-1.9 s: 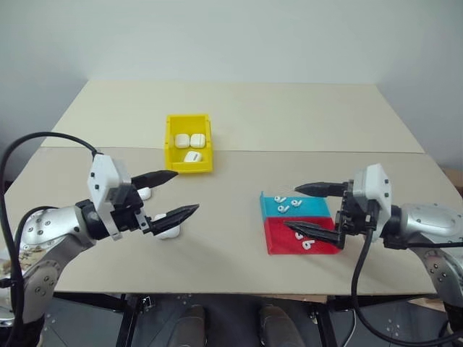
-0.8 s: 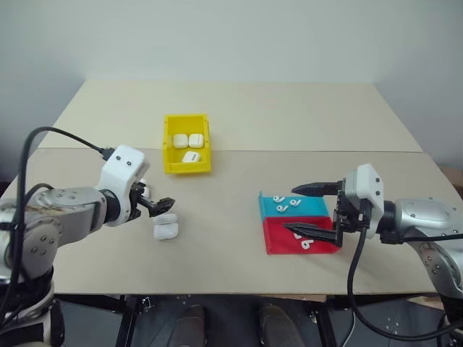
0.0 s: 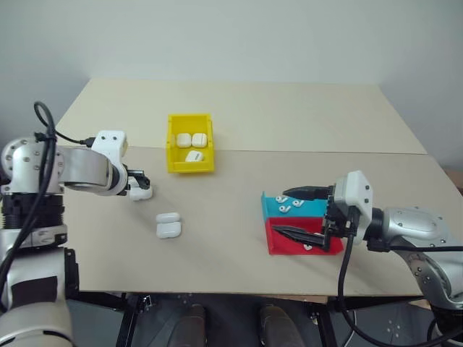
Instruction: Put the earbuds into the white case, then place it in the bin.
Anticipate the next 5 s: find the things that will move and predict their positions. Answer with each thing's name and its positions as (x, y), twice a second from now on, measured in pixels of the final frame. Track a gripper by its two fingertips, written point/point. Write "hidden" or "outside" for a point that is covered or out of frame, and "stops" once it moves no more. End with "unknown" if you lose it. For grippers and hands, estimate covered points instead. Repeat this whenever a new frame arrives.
white earbud charging case: (141, 189) (141, 189) (141, 189) (141, 189) (148, 174) (164, 139) (199, 104) (226, 134) (230, 151) (234, 158) (236, 161)
left gripper: (130, 179)/(148, 184) (129, 185)/(152, 187) (129, 189)/(154, 189) (131, 190)/(154, 190) (140, 176)/(162, 177) (159, 140)/(180, 144) (194, 104)/(217, 116) (225, 126)/(241, 157) (233, 141)/(244, 175) (235, 147)/(248, 182) (237, 151)/(251, 185)
right gripper: (282, 192)/(271, 227) (282, 191)/(272, 227) (281, 190)/(272, 226) (281, 190)/(272, 226) (282, 190)/(271, 226) (281, 191)/(270, 226) (280, 192)/(269, 226) (299, 194)/(288, 228) (308, 208)/(303, 241) (307, 220)/(304, 242) (306, 230)/(310, 247)

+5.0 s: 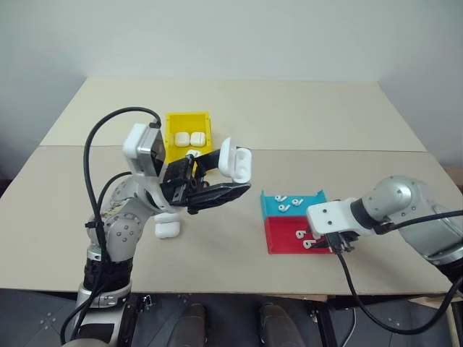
white earbud charging case: (236, 161) (238, 161) (237, 160) (243, 156) (250, 150) (252, 144) (251, 146) (249, 146) (246, 149) (245, 152) (242, 152)
white earbud: (308, 244) (308, 244) (308, 244) (308, 158) (301, 84) (272, 113) (257, 128) (254, 135) (252, 143) (250, 145) (246, 146)
left gripper: (237, 151)/(251, 185) (239, 150)/(254, 184) (239, 150)/(253, 184) (244, 146)/(259, 180) (251, 140)/(265, 173) (253, 136)/(266, 166) (252, 138)/(266, 168) (250, 138)/(263, 169) (246, 140)/(260, 171) (245, 143)/(260, 173) (241, 144)/(258, 174)
right gripper: (306, 230)/(310, 247) (307, 234)/(308, 248) (307, 239)/(307, 249) (307, 154)/(304, 163) (302, 79)/(294, 86) (275, 105)/(265, 115) (258, 120)/(249, 129) (276, 109)/(262, 130) (304, 97)/(284, 131) (288, 182)/(295, 198) (287, 191)/(297, 206)

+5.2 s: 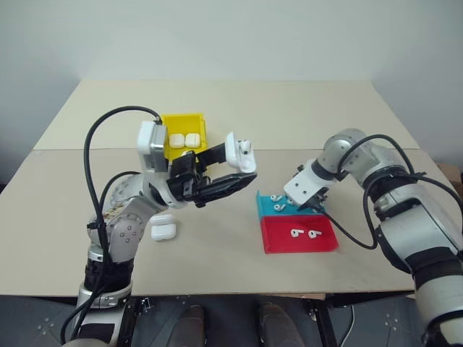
white earbud charging case: (241, 153) (239, 152) (245, 149) (252, 146) (260, 146) (258, 148) (256, 150) (273, 158) (229, 138) (189, 125) (187, 148)
white earbud: (245, 146) (243, 145) (249, 143) (257, 139) (265, 140) (262, 142) (260, 145) hidden hidden hidden hidden
white earbud: (292, 202) (291, 202) (293, 174) (295, 139) (282, 127) (272, 142) (263, 156) hidden hidden hidden hidden
left gripper: (240, 144)/(257, 174) (238, 142)/(255, 173) (244, 140)/(260, 171) (252, 137)/(267, 168) (260, 138)/(273, 168) (258, 140)/(272, 168) (256, 142)/(270, 169) (266, 152)/(287, 176) (222, 132)/(241, 144) (175, 112)/(197, 111) (168, 118)/(196, 115)
right gripper: (287, 194)/(297, 210) (287, 197)/(294, 207) (292, 169)/(292, 178) (297, 132)/(291, 143) (286, 120)/(276, 132) (281, 138)/(275, 155) (276, 157)/(273, 178) (248, 162)/(247, 167) (267, 153)/(267, 156) (264, 153)/(264, 156) (263, 155)/(263, 158)

